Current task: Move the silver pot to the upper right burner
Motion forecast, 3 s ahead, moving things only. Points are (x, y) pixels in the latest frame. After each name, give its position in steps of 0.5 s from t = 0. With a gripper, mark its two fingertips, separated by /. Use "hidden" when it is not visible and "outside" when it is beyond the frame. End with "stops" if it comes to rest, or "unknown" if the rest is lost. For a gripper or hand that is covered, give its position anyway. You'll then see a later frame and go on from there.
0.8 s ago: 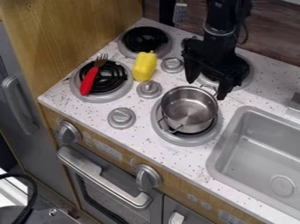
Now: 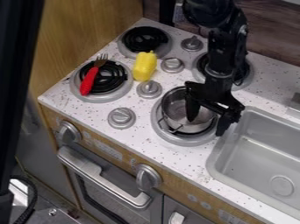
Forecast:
silver pot: (189, 109) (190, 109) (193, 98) (213, 73) (227, 64) (230, 63) (230, 65)
black robot gripper: (190, 122)/(218, 136) (199, 122)/(213, 131) (204, 113)/(211, 121) (221, 88)/(226, 96) (232, 78)/(237, 87) (231, 72)/(239, 87) (226, 62)/(242, 82)

